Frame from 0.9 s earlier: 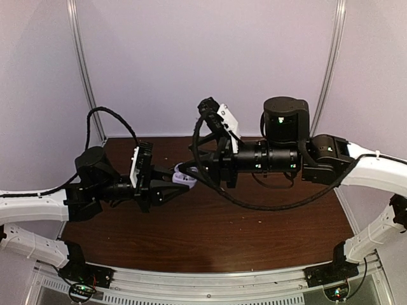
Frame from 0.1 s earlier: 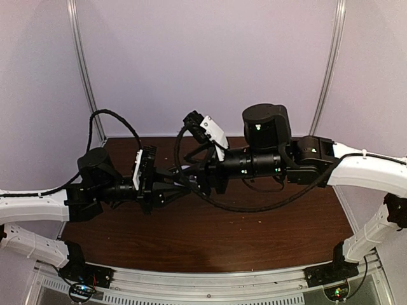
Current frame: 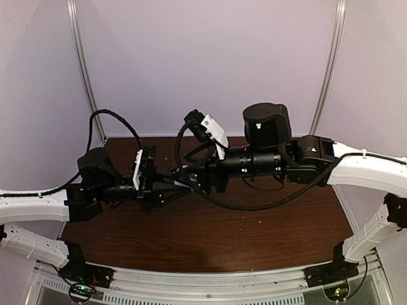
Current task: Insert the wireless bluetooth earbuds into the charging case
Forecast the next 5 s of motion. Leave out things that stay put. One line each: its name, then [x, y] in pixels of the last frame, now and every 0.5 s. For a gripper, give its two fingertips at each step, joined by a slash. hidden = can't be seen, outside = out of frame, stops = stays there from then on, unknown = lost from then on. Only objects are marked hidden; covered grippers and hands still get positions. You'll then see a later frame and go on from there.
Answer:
purple earbud charging case: [184, 177] [185, 179] [186, 180] [185, 177] [185, 180] [186, 181] [187, 178] [187, 175] [187, 172] stops
robot's left gripper: [190, 182]/[190, 189] [190, 182]/[190, 189] [190, 185]/[190, 191] [189, 181]/[189, 188] [189, 183]/[189, 189] [190, 185]/[190, 191] [190, 180]/[191, 186] [190, 178]/[191, 184] [189, 177]/[190, 182] [192, 175]/[191, 179] [193, 175]/[191, 179]
robot's right gripper: [174, 175]/[185, 157] [176, 170]/[188, 154] [178, 175]/[188, 161] [180, 183]/[186, 167] [181, 183]/[184, 170] [181, 188]/[183, 175] [187, 174]/[189, 165] [186, 184]/[188, 179] [192, 193]/[196, 169] [200, 195]/[209, 157] [196, 193]/[205, 157]

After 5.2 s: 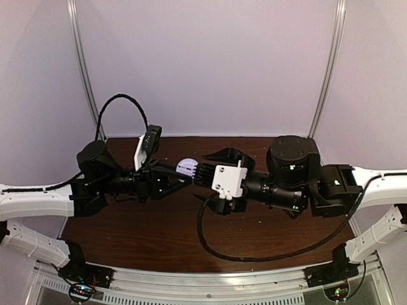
purple earbud charging case: [188, 170] [191, 171] [192, 170] [191, 172] [182, 181] [174, 185] [178, 181] [197, 180] [199, 181] stops
robot's left gripper: [193, 176]/[191, 179] [196, 177]/[194, 180] [198, 177]/[197, 179] [198, 175]/[197, 178] [195, 171]/[194, 176] [192, 170]/[192, 173] [186, 171]/[188, 172] [206, 174]/[209, 175] [205, 174]/[209, 175] [197, 155]/[213, 158] [149, 121]/[168, 121]
robot's right gripper: [195, 193]/[204, 158] [192, 188]/[200, 155] [192, 182]/[197, 160] [193, 181]/[198, 160] [194, 179]/[197, 165] [199, 180]/[203, 165] [223, 170]/[239, 147] [229, 176]/[249, 151] [234, 174]/[257, 149] [237, 169]/[260, 149] [258, 152]/[281, 147]

